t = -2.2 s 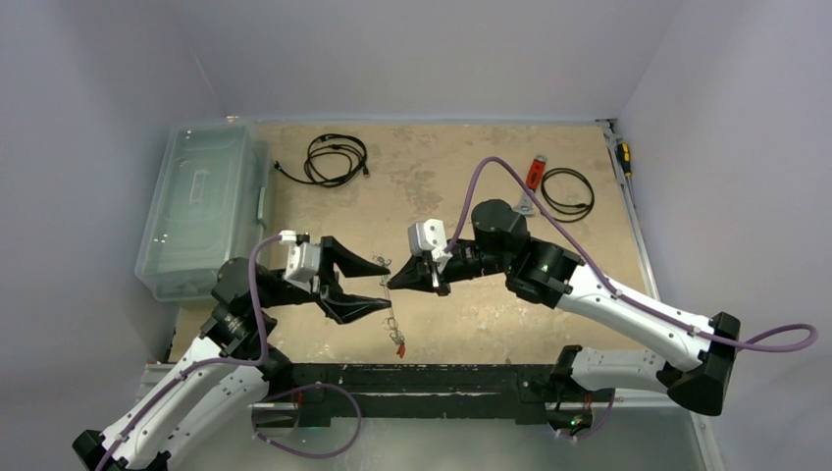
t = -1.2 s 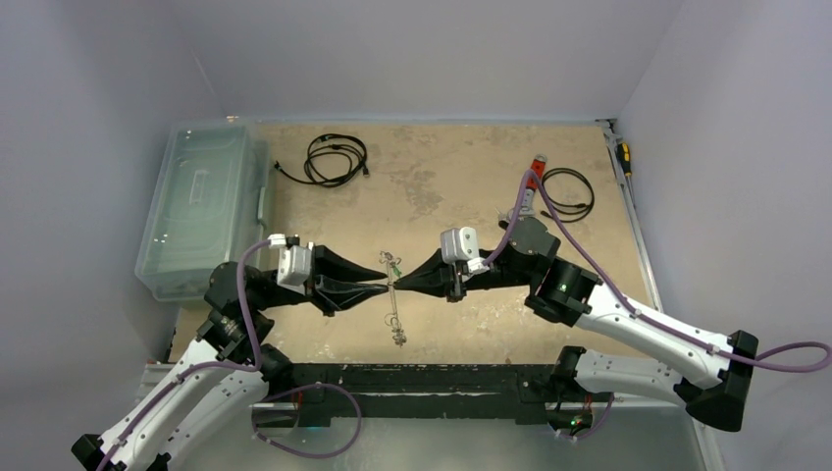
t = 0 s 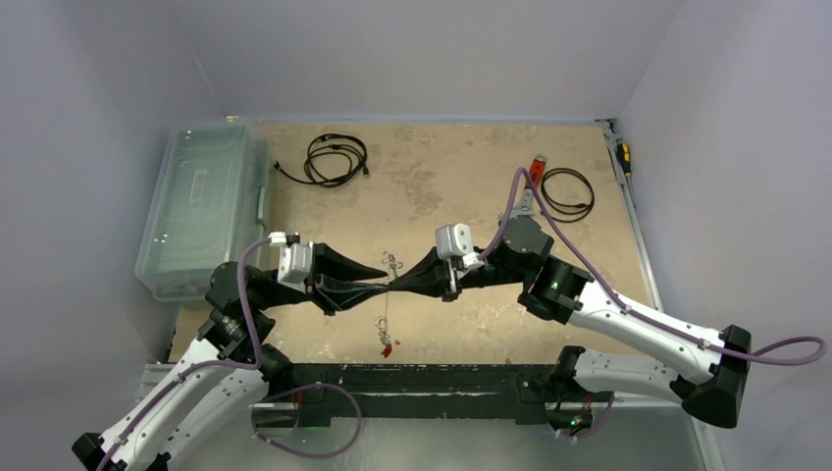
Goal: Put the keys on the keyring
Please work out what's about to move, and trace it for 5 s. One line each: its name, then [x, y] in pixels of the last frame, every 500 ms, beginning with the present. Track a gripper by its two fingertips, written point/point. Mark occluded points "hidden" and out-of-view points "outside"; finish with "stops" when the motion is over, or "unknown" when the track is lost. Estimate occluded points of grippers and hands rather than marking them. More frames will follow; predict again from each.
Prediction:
large metal keyring with small rings: [387, 297] [386, 295] [388, 290] [383, 293] [385, 289] [385, 290] [385, 290] [391, 292] [399, 291] [403, 291] [404, 295]
key with red tag: [386, 349] [388, 340] [404, 333] [401, 338] [392, 336] [382, 339] [392, 337] [408, 337] [418, 331] [416, 330] [402, 340]
key with green tag: [394, 272] [391, 269] [386, 264] [372, 265] [387, 261] [393, 261] [384, 262] [383, 265] [387, 267] [396, 266] [413, 266]
robot's left gripper: [388, 274]/[388, 285] [388, 278]/[388, 280] [384, 273]/[384, 275] [382, 270]/[383, 272] [382, 268]/[383, 270] [382, 269]/[383, 270] [382, 269]/[382, 270] [378, 256]/[383, 276] [387, 272]/[388, 282] [396, 272]/[397, 287] [397, 272]/[398, 284]
robot's right gripper: [389, 285]/[389, 285] [387, 286]/[387, 286] [388, 299]/[385, 274] [400, 279]/[406, 244] [400, 275]/[405, 249] [388, 284]/[389, 268] [384, 275]/[384, 275] [387, 274]/[387, 274] [402, 271]/[402, 271] [405, 273]/[405, 273] [406, 277]/[406, 277]

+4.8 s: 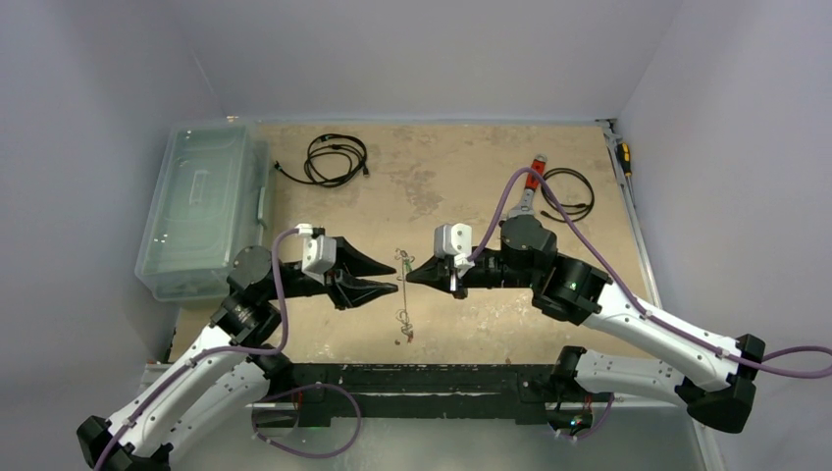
large metal keyring with small rings: [404, 293] [404, 297] [402, 293] [401, 291] [398, 293] [392, 284] [385, 271] [382, 266] [382, 266] [379, 265] [375, 261]
key with red tag: [410, 336] [394, 344] [398, 341] [413, 338] [413, 342] [405, 331] [403, 313] [404, 306] [403, 306] [397, 305] [393, 300]
key with green tag: [407, 265] [417, 266] [410, 265] [401, 265] [393, 265] [386, 257] [373, 246] [368, 243] [367, 242] stops
robot's left gripper: [397, 271]/[398, 285] [399, 274]/[399, 281] [400, 275]/[400, 280] [398, 277]/[398, 279] [393, 274]/[393, 275] [390, 267]/[390, 269] [382, 253]/[383, 254] [378, 247]/[379, 249] [376, 247]/[377, 248] [373, 245]/[374, 247] [370, 242]/[371, 243]
robot's right gripper: [406, 276]/[406, 276] [405, 278]/[405, 278] [402, 278]/[402, 278] [399, 276]/[399, 276] [396, 285]/[399, 250] [433, 244]/[455, 212] [452, 210]/[486, 198] [414, 137]/[444, 160] [402, 157]/[436, 179] [474, 193]/[502, 202] [483, 202]/[500, 206]

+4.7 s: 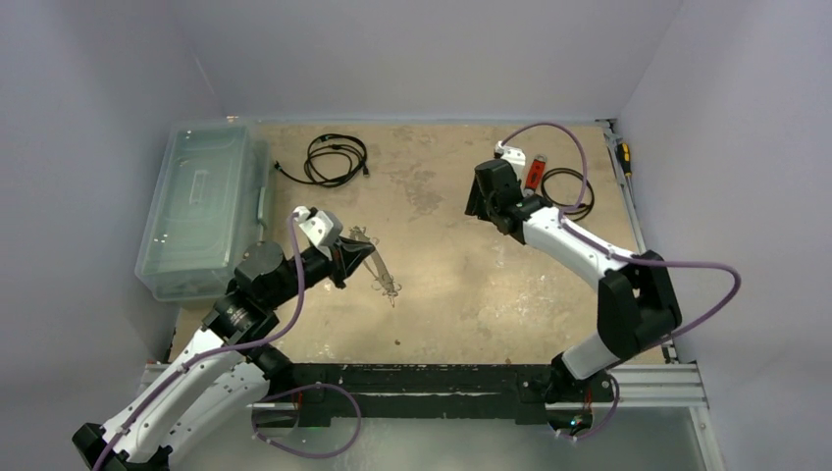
key with black tag: hidden [507, 226] [507, 226] [507, 226] [505, 228] [502, 228] hidden [463, 258] hidden hidden hidden
robot's right gripper: [474, 203]/[495, 207] [488, 204]/[504, 207] [496, 209]/[506, 211] [496, 214]/[503, 215] [498, 213]/[503, 214] [501, 215]/[501, 215] [489, 219]/[489, 219] [452, 248]/[462, 246] [450, 248]/[463, 245] [452, 259]/[461, 257] [454, 259]/[461, 257]

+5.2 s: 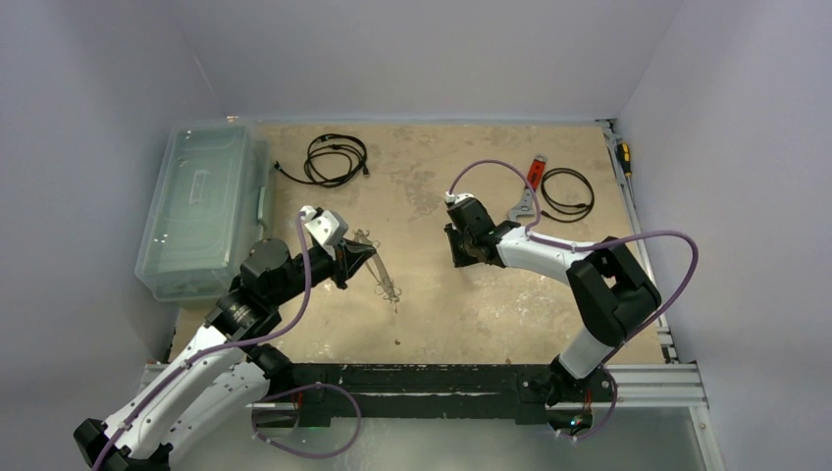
key with green tag: [364, 242] [367, 241] [369, 241] [369, 241] [369, 241] [369, 241] [369, 241] [371, 241] [375, 243] stops
key with black tag: hidden hidden hidden hidden hidden hidden hidden hidden hidden [435, 244] [417, 268]
robot's right gripper: [455, 259]/[460, 257] [456, 260]/[461, 258] [457, 259]/[463, 258] [456, 259]/[463, 257] [458, 258]/[463, 256] [459, 258]/[463, 257] [462, 257]/[462, 257] [468, 241]/[468, 241] [468, 212]/[468, 212] [438, 234]/[438, 234] [419, 260]/[419, 260]

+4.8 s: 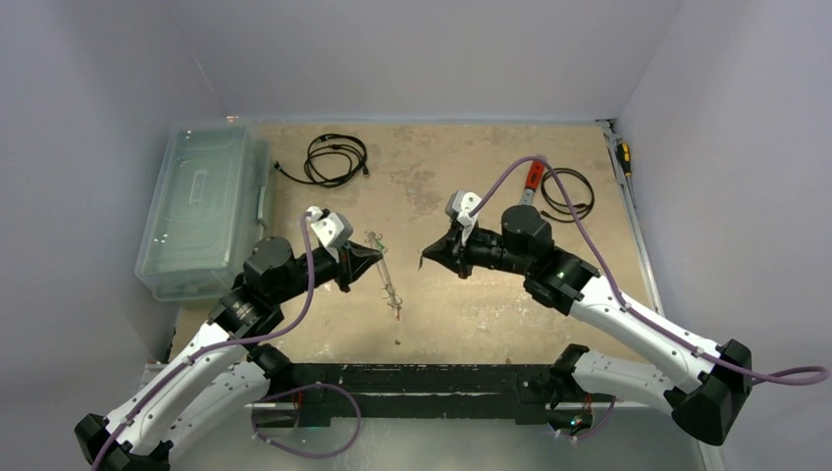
key with black tag: [421, 261] [410, 280] [402, 271] [398, 267] [398, 264] [397, 263] [397, 264] [397, 265] [397, 265] [398, 311] [391, 327]
robot's right gripper: [424, 250]/[424, 250] [410, 269]/[410, 269] [401, 261]/[401, 261] [399, 257]/[399, 257] [398, 253]/[398, 253] [398, 251]/[398, 251] [398, 253]/[398, 253] [398, 253]/[398, 253] [398, 254]/[398, 254] [398, 264]/[404, 240] [407, 245]/[419, 223]

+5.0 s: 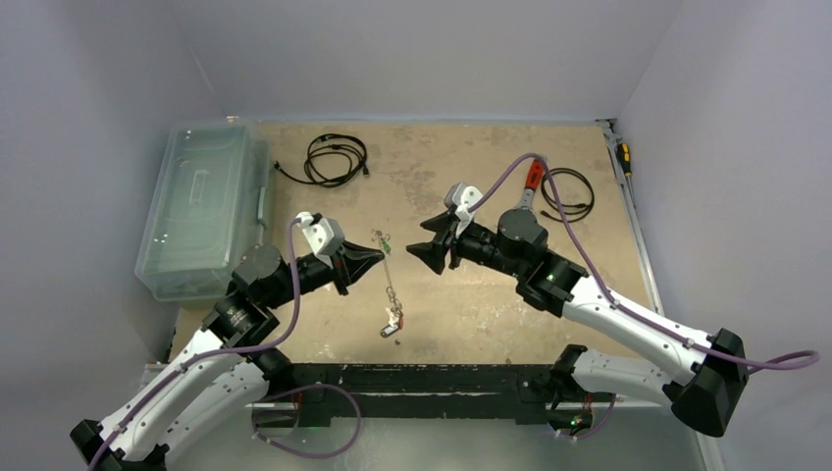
large metal keyring with small rings: [387, 271] [363, 254] [364, 255] [366, 256] [367, 256] [367, 257] [367, 258] [371, 263] [383, 272] [393, 280] [395, 284]
key with red tag: [400, 320] [385, 289] [388, 289] [388, 294] [388, 297] [389, 297] [391, 298] [389, 305] [396, 316] [404, 327] [406, 332]
key with green tag: [385, 245] [349, 233] [346, 234] [352, 233] [356, 233] [356, 233] [354, 234] [358, 238] [375, 247] [390, 254] [391, 256]
key with black tag: [390, 328] [391, 327] [391, 327] [391, 327] [389, 328] [389, 327] [397, 320] [399, 307] [403, 294] [406, 281] [402, 275]
robot's left gripper: [382, 252]/[383, 253] [359, 237]/[360, 238] [357, 236]/[358, 237] [358, 237]/[359, 238] [359, 237]/[360, 238] [359, 238]/[361, 239] [361, 239]/[362, 240] [366, 242]/[367, 243] [382, 255]/[383, 256] [390, 262]/[390, 264] [392, 266]/[393, 267]
robot's right gripper: [408, 245]/[421, 223] [413, 300]/[423, 282] [402, 329]/[406, 314] [398, 330]/[401, 316] [397, 323]/[398, 323] [393, 321]/[393, 321] [396, 314]/[396, 314] [400, 292]/[400, 292] [414, 260]/[414, 260] [405, 270]/[405, 270] [403, 263]/[403, 263]

